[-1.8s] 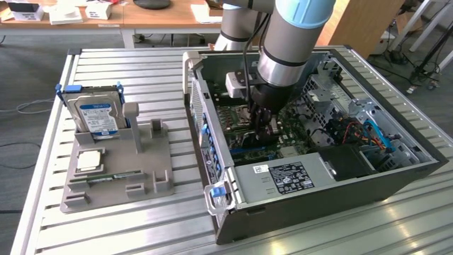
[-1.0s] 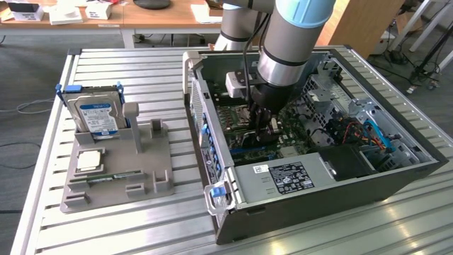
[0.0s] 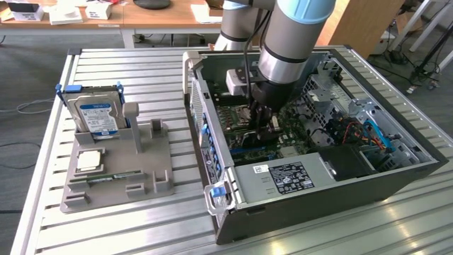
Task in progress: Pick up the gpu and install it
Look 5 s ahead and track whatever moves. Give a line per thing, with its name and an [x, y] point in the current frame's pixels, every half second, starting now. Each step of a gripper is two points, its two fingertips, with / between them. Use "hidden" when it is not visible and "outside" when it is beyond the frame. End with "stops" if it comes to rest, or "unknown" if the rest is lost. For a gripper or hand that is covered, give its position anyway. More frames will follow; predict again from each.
gripper: [251, 128]/[256, 140] [252, 125]/[257, 137] [253, 122]/[258, 135] [254, 119]/[259, 132] [255, 117]/[260, 129] [256, 115]/[261, 128] stops

